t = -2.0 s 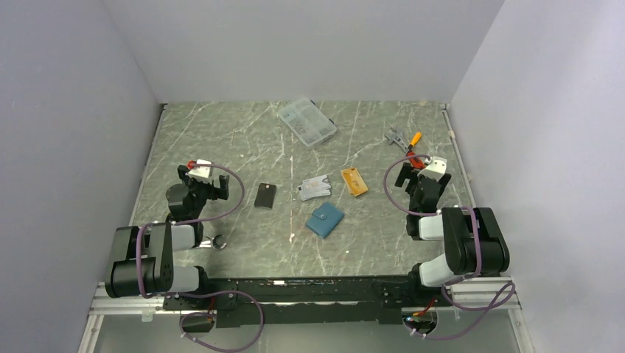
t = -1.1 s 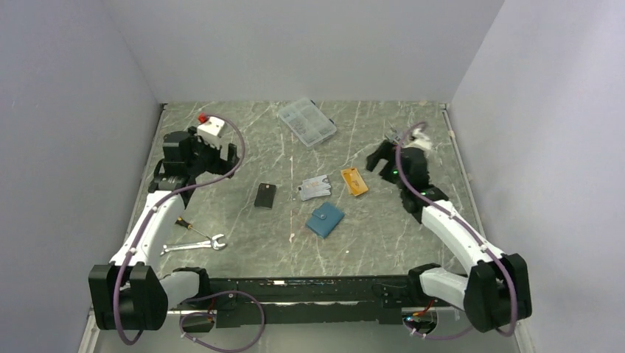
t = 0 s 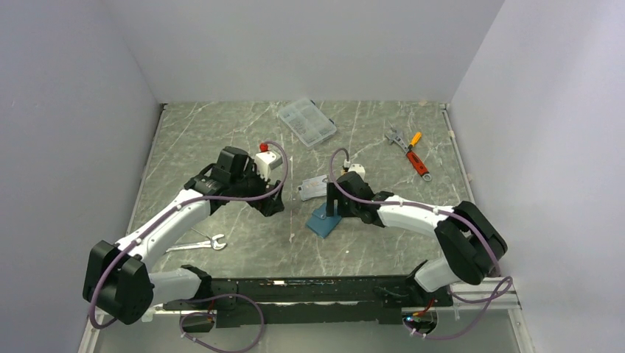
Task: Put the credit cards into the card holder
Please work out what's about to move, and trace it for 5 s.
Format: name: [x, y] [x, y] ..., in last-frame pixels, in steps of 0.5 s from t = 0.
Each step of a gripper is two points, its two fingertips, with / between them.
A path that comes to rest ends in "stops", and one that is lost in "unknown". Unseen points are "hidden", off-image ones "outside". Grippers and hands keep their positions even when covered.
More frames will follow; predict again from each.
blue card holder: [325, 220] [323, 221] [318, 236] [316, 241] [315, 244] [314, 243] [315, 231] [314, 199] [308, 167] [297, 152] [288, 151]
robot's left gripper: [266, 192]/[284, 208] [280, 208]/[296, 224] [289, 216]/[303, 229] [289, 219]/[300, 235] [290, 218]/[302, 235] [286, 217]/[297, 230] [285, 207]/[296, 223] [292, 199]/[300, 206] [293, 186]/[297, 186] [294, 181]/[292, 177] [291, 171]/[287, 168]
robot's right gripper: [327, 209]/[350, 208] [334, 217]/[340, 218] [331, 239]/[334, 239] [322, 228]/[339, 226] [323, 232]/[329, 232] [328, 235]/[328, 235] [327, 213]/[327, 213] [322, 184]/[323, 184] [318, 158]/[318, 158] [309, 144]/[309, 144] [300, 144]/[300, 144]

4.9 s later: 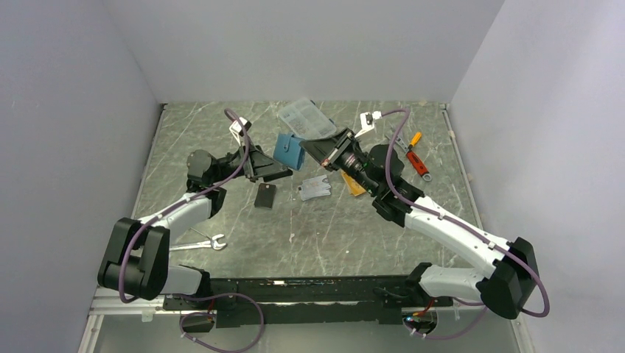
blue card holder: [289, 151] [283, 154] [276, 156] [279, 163] [290, 174] [291, 185] [292, 189] [291, 190] [286, 186] [284, 181] [280, 172]
robot's left gripper: [291, 172]/[287, 168] [278, 161]/[275, 158] [277, 162]/[276, 162] [283, 166]/[283, 166] [293, 178]/[293, 178] [294, 181]/[293, 188] [284, 171]/[282, 177] [281, 172]/[280, 178] [282, 179]/[282, 180] [281, 173]/[281, 173] [277, 169]/[277, 169]
robot's right gripper: [301, 142]/[301, 142] [293, 159]/[293, 159] [295, 168]/[295, 168] [304, 147]/[321, 148] [291, 164]/[299, 161] [293, 171]/[294, 171] [292, 176]/[292, 176] [291, 178]/[292, 178] [285, 172]/[285, 171] [290, 163]/[304, 159] [291, 179]/[315, 171]

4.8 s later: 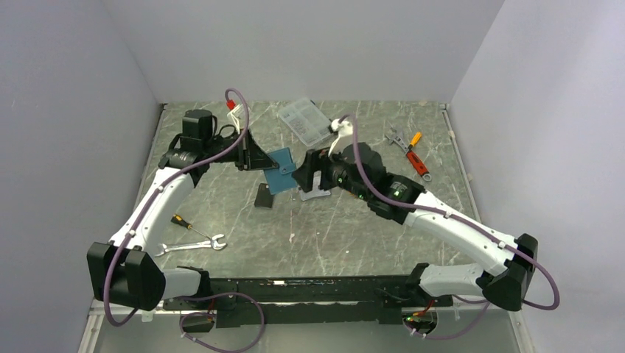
robot's left gripper: [278, 165]/[278, 165] [276, 174]/[276, 174] stops
robot's right gripper: [294, 173]/[318, 165] [279, 188]/[302, 179] [275, 187]/[291, 178] [275, 185]/[287, 178] [281, 179]/[285, 177] [293, 169]/[294, 168] [284, 174]/[303, 167] [277, 180]/[292, 174] [275, 180]/[291, 174] [276, 179]/[281, 177] [280, 176]/[281, 176]

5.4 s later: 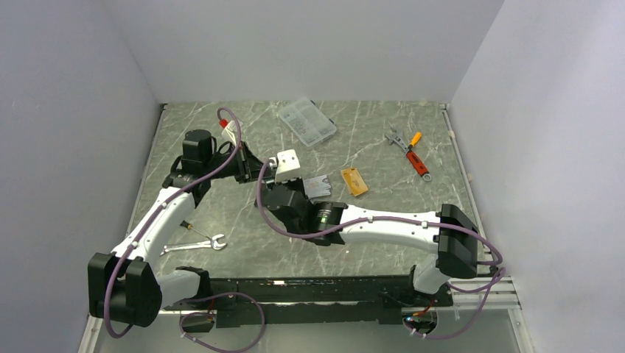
blue card holder: hidden [281, 185] [279, 187] [279, 185] hidden hidden [279, 179] [287, 191] [307, 211] [314, 232] [310, 238]
robot's left gripper: [276, 174]/[277, 174] [277, 179]/[278, 179] [277, 182]/[277, 182] [276, 179]/[276, 179] [275, 174]/[276, 174] [276, 172]/[276, 172] [277, 174]/[277, 174] [279, 183]/[279, 183] [309, 210]/[309, 210] [313, 224]/[317, 226] [296, 212]/[307, 215]
robot's right gripper: [284, 176]/[285, 176] [310, 170]/[311, 169] [283, 185]/[308, 177] [277, 186]/[289, 182] [277, 181]/[279, 180] [281, 175]/[282, 175] [294, 165]/[294, 165] [313, 155]/[323, 155] [341, 165]/[364, 166] [353, 177]/[375, 180] [344, 180]/[367, 181]

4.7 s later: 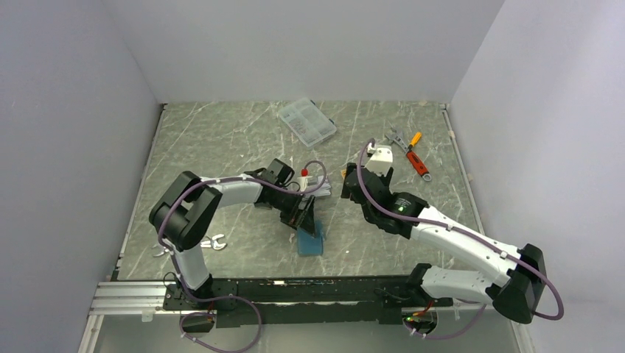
black credit card: [266, 195] [266, 195] [266, 195] [266, 195] [265, 195] [264, 194] [262, 194] [258, 193] [261, 192] [264, 184] [266, 181]
robot's left gripper: [304, 230]/[316, 235] [282, 184]/[292, 192] [251, 191]/[267, 192] [252, 194]/[266, 195] [257, 192]/[266, 193] [262, 191]/[262, 191] [258, 191]/[258, 191] [253, 189]/[253, 189] [255, 188]/[255, 188] [258, 179]/[258, 179] [259, 178]/[259, 178]
robot's right gripper: [349, 180]/[371, 183] [329, 174]/[352, 174] [291, 179]/[310, 178] [278, 185]/[293, 186] [272, 190]/[286, 192] [270, 193]/[283, 195] [269, 192]/[281, 194] [270, 192]/[282, 195] [270, 192]/[280, 195] [268, 187]/[275, 191] [265, 183]/[269, 186]

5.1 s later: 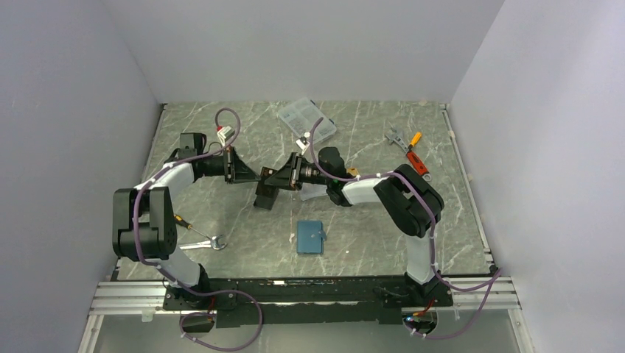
black credit card: [267, 181] [269, 173] [266, 174] [257, 184] [262, 196] [281, 204] [306, 231] [328, 238] [335, 241] [336, 242] hidden
robot's left gripper: [261, 178]/[261, 178] [261, 180]/[261, 179] [258, 178]/[257, 180] [255, 181]/[254, 184] [255, 183]/[255, 184] [256, 171]/[253, 182] [261, 167]/[272, 190] [280, 197]/[288, 227] [304, 221]/[305, 250] [318, 228]/[315, 255] [323, 236]/[317, 259]
robot's right gripper: [265, 182]/[266, 183] [267, 173]/[267, 174] [263, 176]/[263, 176] [257, 184]/[257, 184] [251, 196]/[251, 196] [275, 201]/[275, 201] [305, 238]/[306, 238] [329, 240]/[329, 240] [334, 240]/[334, 240] stops

